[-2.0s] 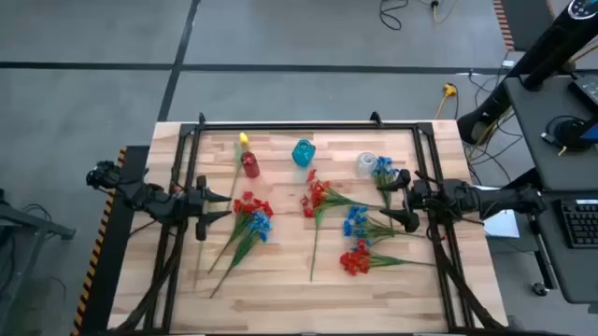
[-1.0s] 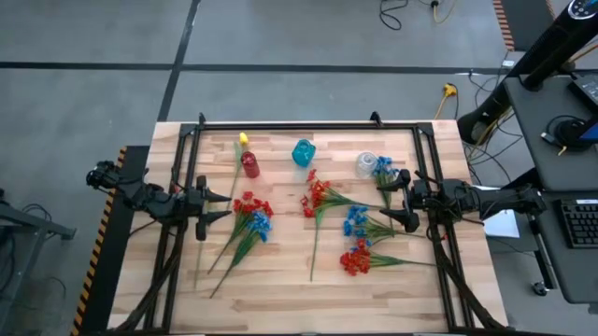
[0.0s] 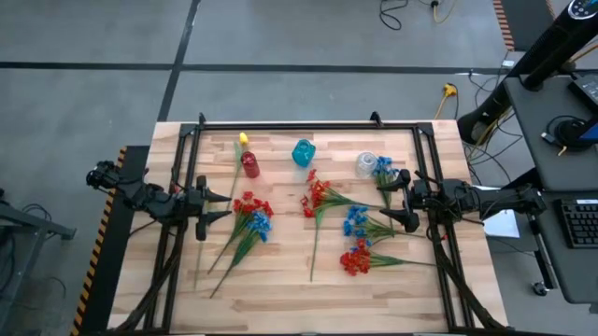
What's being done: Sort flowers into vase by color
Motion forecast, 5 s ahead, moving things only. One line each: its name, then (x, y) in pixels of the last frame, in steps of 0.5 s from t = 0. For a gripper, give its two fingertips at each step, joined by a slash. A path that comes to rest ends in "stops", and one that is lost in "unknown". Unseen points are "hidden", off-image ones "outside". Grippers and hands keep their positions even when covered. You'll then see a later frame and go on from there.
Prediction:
robot's left gripper: (231, 201)/(232, 212) (231, 201)/(232, 212) (231, 201)/(232, 212) (231, 197)/(230, 207) (220, 184)/(217, 192) (237, 198)/(235, 204) (244, 226)/(249, 233) (241, 237)/(250, 246) (241, 238)/(253, 249) (243, 237)/(253, 247) (246, 239)/(251, 244)
robot's right gripper: (378, 211)/(376, 191) (378, 211)/(376, 191) (378, 212)/(376, 191) (378, 211)/(376, 191) (383, 204)/(379, 184) (382, 196)/(381, 176) (375, 198)/(375, 179) stops

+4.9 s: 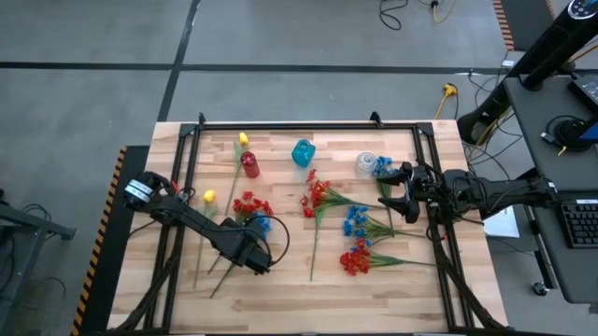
blue flower bunch: (246, 246) (246, 246) (249, 242) (253, 224) (255, 180) (245, 153) (238, 136) (237, 128) (238, 129) (241, 133) (241, 139)
robot's left gripper: (245, 238)/(252, 245) (249, 242)/(249, 242) (251, 239)/(252, 240) (259, 221)/(260, 221) (267, 176)/(267, 176) (256, 146)/(257, 146) (242, 133)/(242, 134) (240, 129)/(240, 130) (239, 131)/(240, 131) (240, 133)/(241, 133) (239, 132)/(244, 137)

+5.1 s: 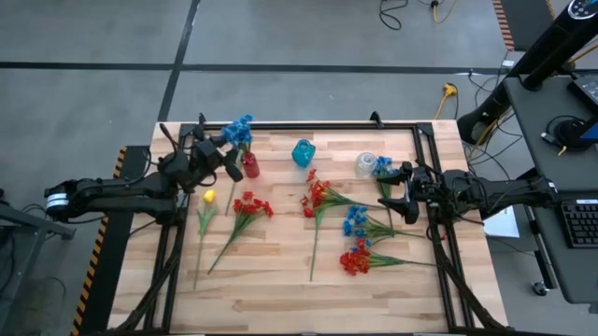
robot's left gripper: (238, 132)/(245, 138) (236, 137)/(246, 148) (228, 145)/(240, 159) (216, 171)/(227, 184) (223, 201)/(230, 218) (234, 216)/(240, 236) stops
robot's right gripper: (374, 201)/(373, 183) (373, 202)/(373, 184) (373, 202)/(373, 184) (374, 200)/(373, 185) (372, 188)/(375, 177) (355, 210)/(359, 196) (340, 216)/(346, 196) (334, 211)/(340, 191) (332, 207)/(337, 190) (332, 201)/(334, 194) (332, 196)/(332, 195)

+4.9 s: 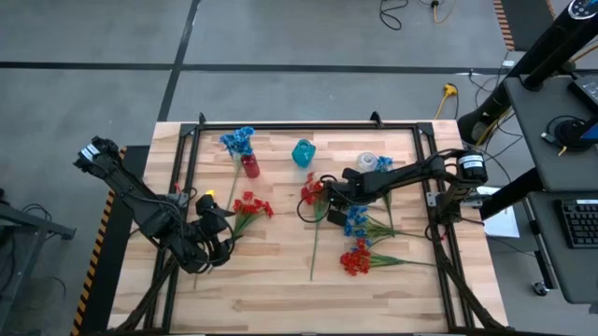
red flower bunch: (331, 195) (337, 174) (342, 154) (367, 135) (391, 122) (395, 118) (393, 119) (394, 119) (391, 120) (388, 121) (385, 121)
robot's right gripper: (332, 198)/(333, 197) (328, 180)/(328, 179) (331, 158)/(332, 157) (362, 142)/(362, 141) (385, 127)/(386, 126) (387, 123)/(388, 122) (386, 124)/(387, 124) (387, 124)/(388, 124) (386, 120)/(387, 120) (380, 123)/(381, 123) (379, 124)/(381, 124)

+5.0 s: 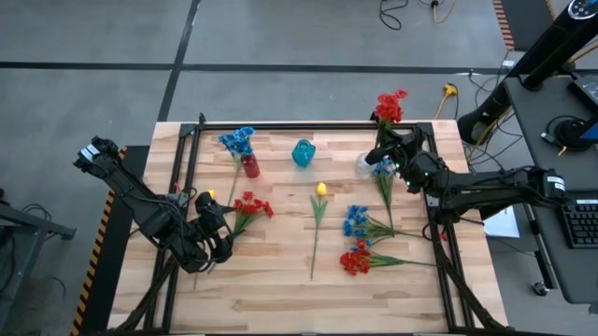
robot's left gripper: (237, 210)/(245, 229) (237, 210)/(245, 229) (237, 210)/(245, 229) (237, 210)/(245, 229) (237, 210)/(245, 229) (236, 215)/(244, 234) (226, 228)/(234, 244) (205, 242)/(216, 255) (201, 234)/(216, 245) (199, 227)/(216, 234) (199, 228)/(214, 233)
robot's right gripper: (379, 124)/(381, 124) (375, 127)/(384, 124) (374, 129)/(386, 126) (374, 134)/(388, 129) (377, 137)/(391, 132) (379, 144)/(391, 140) (374, 161)/(385, 157) (373, 182)/(383, 178) (372, 190)/(381, 184) stops

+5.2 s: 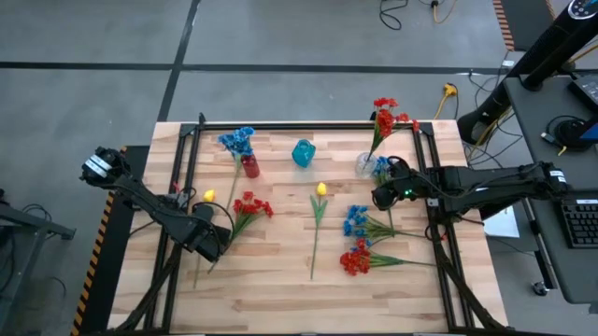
yellow tulip: (204, 231) (204, 231) (206, 231) (208, 231) (209, 232) (216, 238) (234, 251) (267, 260) (281, 249) (287, 215) (300, 173)
robot's left gripper: (199, 228)/(214, 232) (199, 228)/(214, 232) (204, 229)/(211, 230) (207, 229)/(208, 230) (209, 228)/(210, 228) (213, 234)/(214, 234) (237, 253)/(237, 254) (271, 259)/(271, 260) (283, 246)/(283, 246) (292, 216)/(292, 216) (314, 170)/(315, 171)
robot's right gripper: (372, 191)/(380, 185) (372, 191)/(380, 185) (372, 191)/(380, 185) (372, 191)/(380, 185) (372, 191)/(380, 185) (372, 191)/(380, 185) (372, 191)/(380, 185) (363, 201)/(368, 193) (361, 209)/(363, 198) (346, 214)/(347, 200) (344, 213)/(345, 199)

